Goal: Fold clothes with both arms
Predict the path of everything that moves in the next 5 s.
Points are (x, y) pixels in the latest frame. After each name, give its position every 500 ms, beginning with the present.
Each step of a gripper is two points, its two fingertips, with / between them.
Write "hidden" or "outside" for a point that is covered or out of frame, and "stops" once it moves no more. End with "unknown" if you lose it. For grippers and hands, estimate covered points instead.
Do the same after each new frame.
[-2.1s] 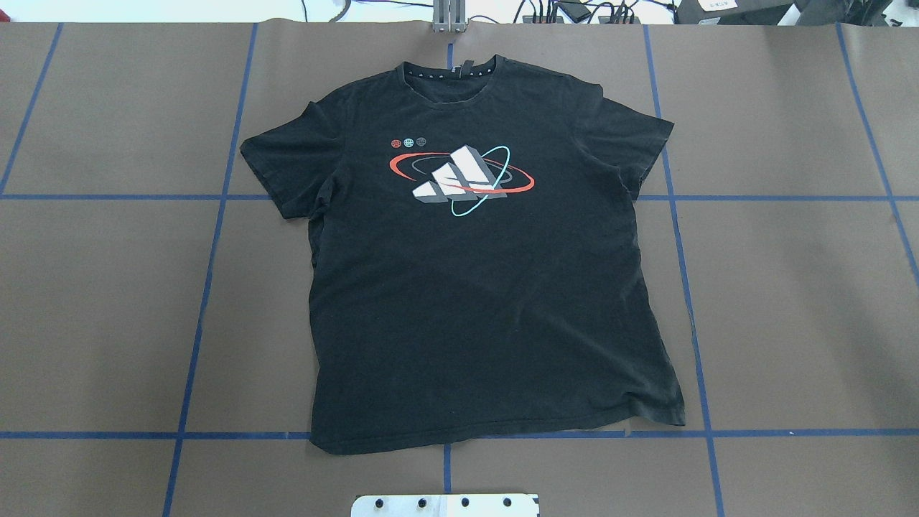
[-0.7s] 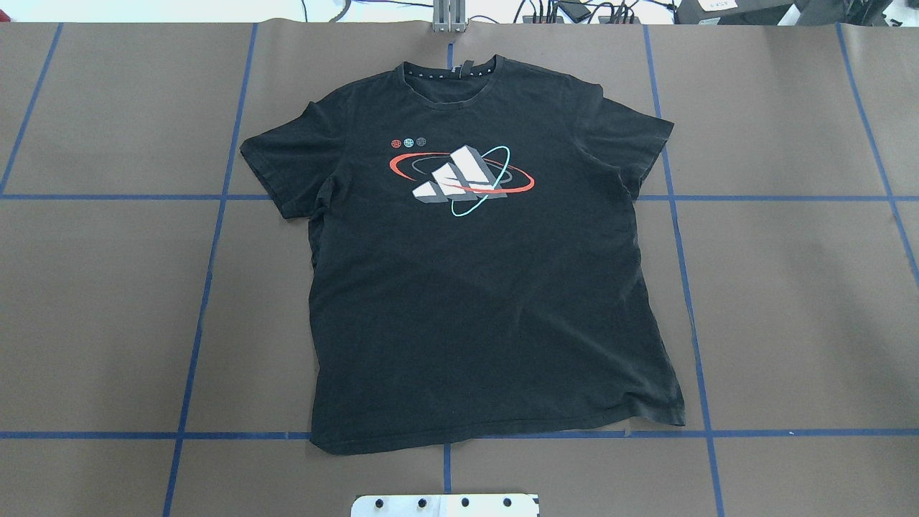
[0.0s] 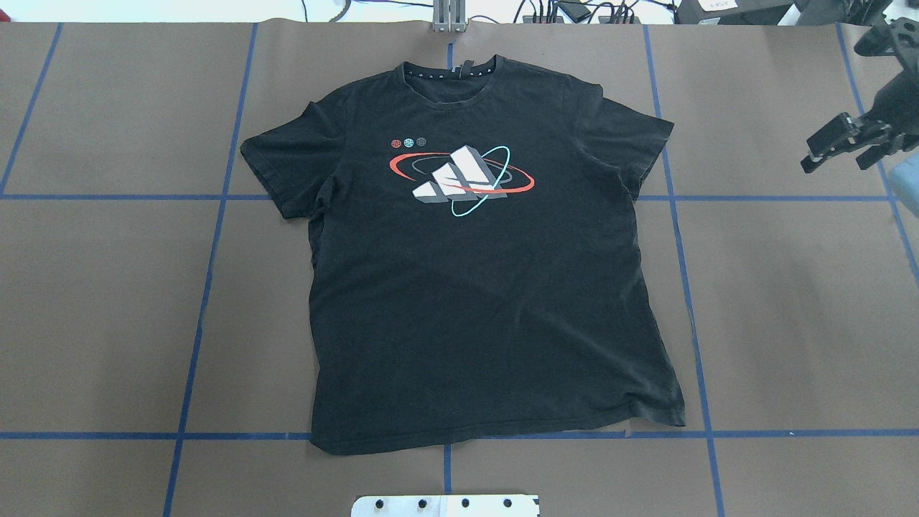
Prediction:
robot's left gripper: outside outside outside outside outside outside outside outside outside outside (84, 142)/(125, 158)
robot's right gripper: (805, 169)/(856, 166) (716, 123)/(762, 132) (685, 120)/(726, 127) (659, 129)/(697, 131) (662, 131)/(685, 132) (668, 122)/(668, 122) (653, 99)/(653, 99) (556, 116)/(557, 116) (528, 128)/(528, 128) (510, 137)/(523, 140) (520, 142)/(561, 152)

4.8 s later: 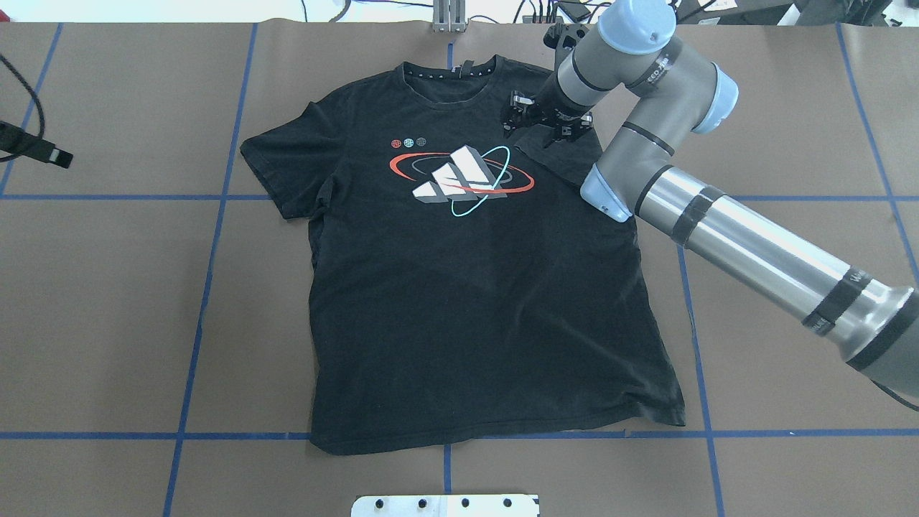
robot's left gripper: (25, 143)/(69, 160) (171, 141)/(206, 156) (223, 153)/(248, 165) (235, 156)/(256, 166) (231, 150)/(251, 159) (235, 146)/(254, 154) (238, 147)/(253, 153) (250, 142)/(250, 142) (319, 123)/(320, 123) (388, 130)/(390, 130) (388, 125)/(413, 121)
robot's right gripper: (509, 136)/(543, 145) (547, 159)/(590, 169) (561, 168)/(605, 178) (562, 167)/(606, 177) (563, 167)/(606, 177) (563, 167)/(606, 177) (562, 168)/(606, 177) (562, 168)/(605, 178) (561, 168)/(604, 178) (563, 169)/(606, 179) (569, 168)/(612, 180)

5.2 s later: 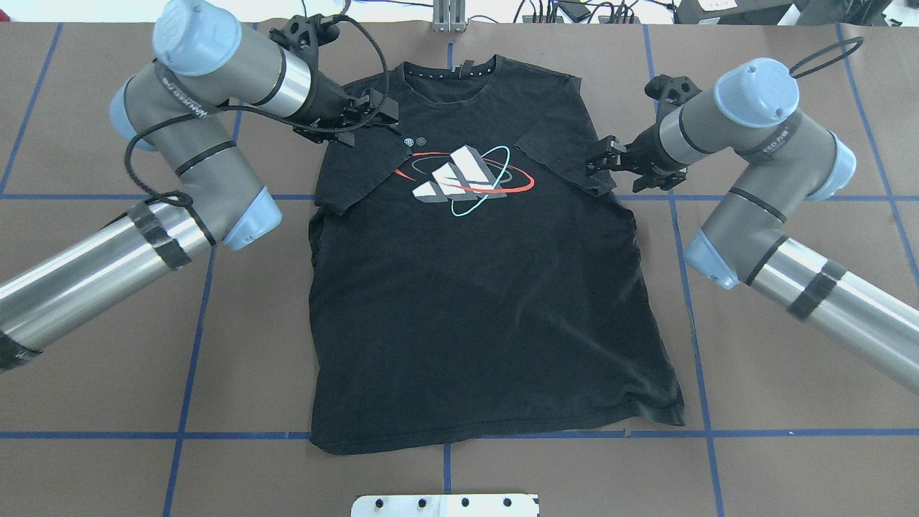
robot's left gripper: (361, 140)/(400, 131) (317, 174)/(360, 163) (293, 196)/(335, 185) (280, 206)/(322, 193) (283, 204)/(325, 191) (285, 204)/(327, 190) (285, 206)/(328, 192) (285, 207)/(327, 193) (284, 208)/(327, 194) (283, 209)/(326, 195) (289, 225)/(332, 207)
robot's right gripper: (587, 173)/(630, 187) (647, 211)/(695, 229) (667, 242)/(719, 260) (643, 319)/(697, 334) (637, 369)/(692, 387) (641, 390)/(693, 415) (642, 399)/(692, 427) (652, 404)/(699, 429) (655, 408)/(693, 429) (669, 419)/(670, 420) (678, 424)/(679, 425)

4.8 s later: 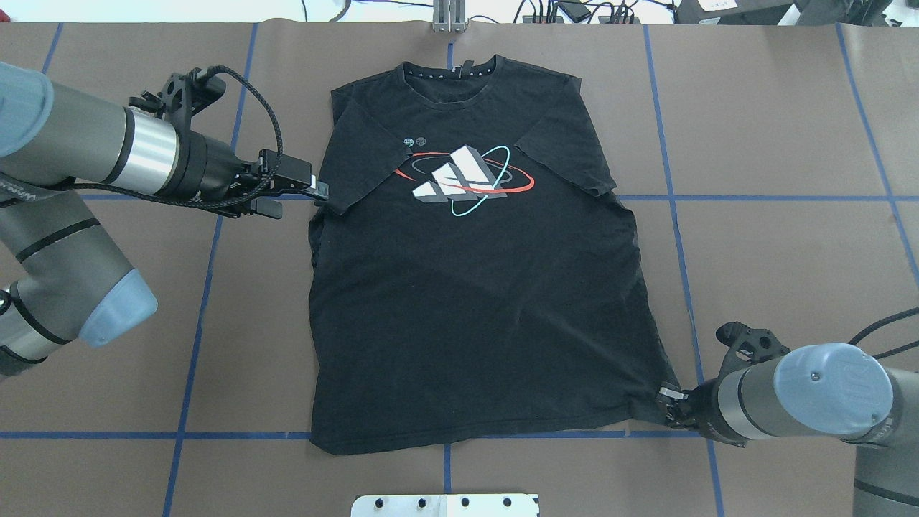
black t-shirt: (477, 264) (485, 273) (490, 280) (491, 281) (491, 281) (491, 281) (491, 281) (491, 281) (491, 280) (491, 236) (485, 192)
robot's left gripper: (284, 212)/(327, 195) (299, 296)/(346, 276) (302, 407)/(352, 387) (309, 469)/(357, 452) (308, 460)/(352, 445) (307, 456)/(348, 441) (329, 449)/(348, 443) (335, 446)/(336, 445) (331, 399)/(332, 399) (341, 257)/(342, 257) (320, 177)/(321, 177)
robot's right gripper: (670, 420)/(672, 421) (696, 436)/(698, 437) (710, 449)/(711, 450) (708, 450)/(710, 451) (708, 449)/(710, 450) (707, 449)/(709, 450) (706, 449)/(708, 450) (705, 449)/(706, 450) (713, 415)/(715, 416) (679, 274)/(680, 276) (669, 144)/(671, 146)

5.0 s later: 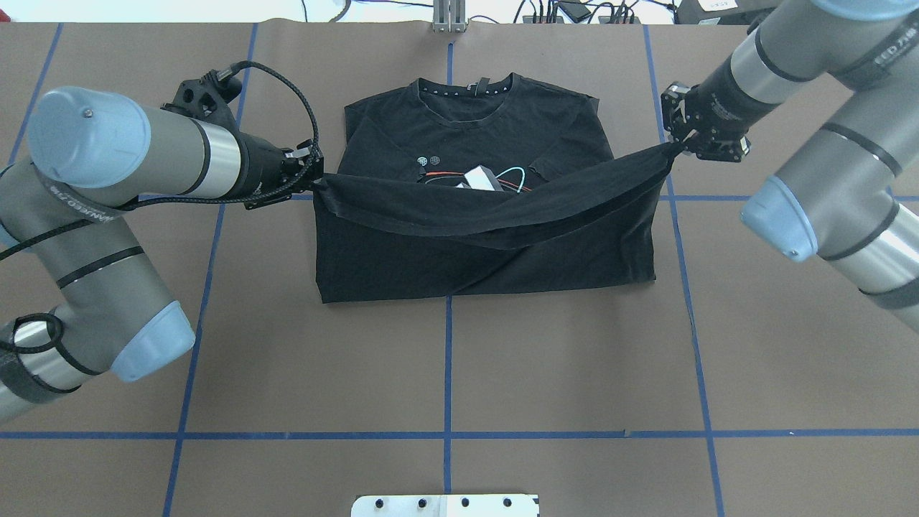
black t-shirt: (485, 192) (485, 181) (480, 176) (474, 174) (472, 173) (471, 172) (471, 172) (471, 172) (471, 172) (479, 181) (489, 192)
robot's left gripper: (321, 182)/(322, 181) (322, 150)/(323, 149) (325, 139)/(326, 139) (321, 130)/(322, 129) (307, 119)/(317, 112) (305, 114)/(323, 102) stops
robot's right gripper: (669, 152)/(670, 153) (665, 85)/(666, 86) (636, 95)/(637, 96) (628, 100)/(629, 101) (618, 93)/(630, 100) (607, 107)/(640, 142) (610, 199)/(643, 237) (611, 220)/(643, 254) (621, 229)/(648, 259) (625, 243)/(632, 249) (628, 251)/(628, 251)

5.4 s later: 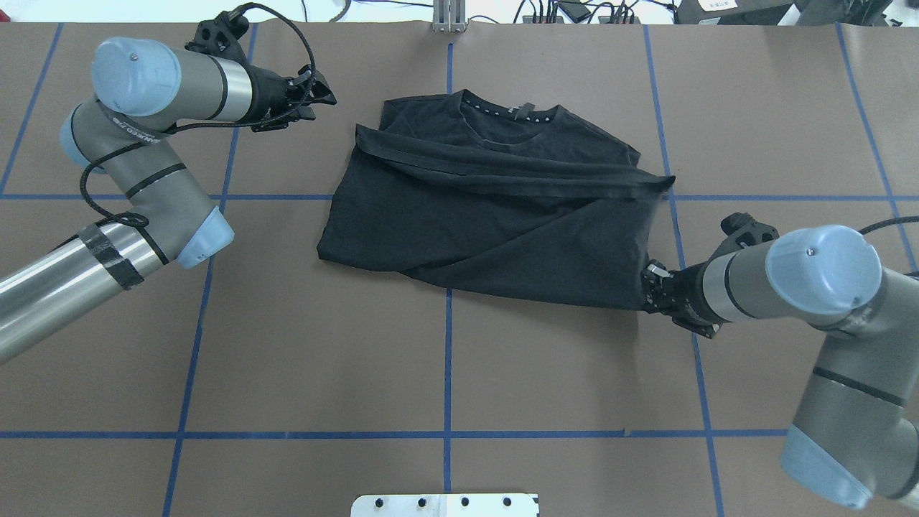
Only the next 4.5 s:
black t-shirt: (497, 201) (539, 301) (547, 335) (547, 335) (547, 335) (547, 335) (537, 328) (523, 316) (495, 273) (472, 237)
robot's left gripper: (314, 115)/(333, 100) (319, 141)/(342, 121) (336, 226)/(375, 203) (345, 293)/(383, 277) (347, 295)/(378, 282) (351, 285)/(370, 277) (358, 274)/(359, 273) (341, 219)/(341, 218) (366, 108)/(366, 108) (393, 68)/(394, 68)
robot's right gripper: (647, 309)/(648, 310) (644, 482)/(645, 483) (614, 515)/outside (610, 439)/(674, 488) (612, 434)/(676, 484) (616, 434)/(680, 484) (620, 435)/(684, 484) (622, 431)/(686, 481) (627, 415)/(690, 466) (630, 398)/(691, 450)

